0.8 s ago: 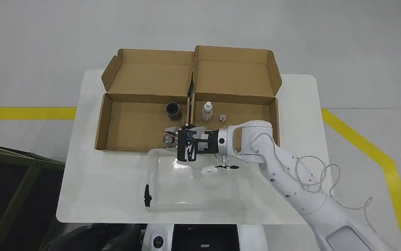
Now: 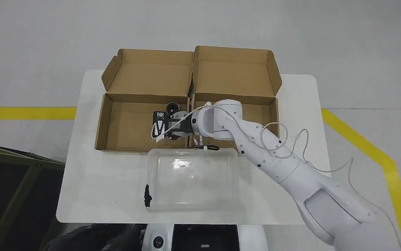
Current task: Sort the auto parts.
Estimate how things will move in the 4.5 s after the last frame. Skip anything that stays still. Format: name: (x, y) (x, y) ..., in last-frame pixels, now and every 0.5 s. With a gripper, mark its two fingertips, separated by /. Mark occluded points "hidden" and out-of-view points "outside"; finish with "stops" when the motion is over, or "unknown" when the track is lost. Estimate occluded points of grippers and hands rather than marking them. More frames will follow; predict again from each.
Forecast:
robot's right gripper: (156, 131)/(157, 120) (161, 132)/(161, 123) (164, 134)/(164, 125) (166, 138)/(166, 122) (152, 136)/(152, 117) (150, 136)/(151, 114) (183, 137)/(195, 101) (221, 139)/(241, 105) (248, 149)/(279, 114) (263, 147)/(297, 118)

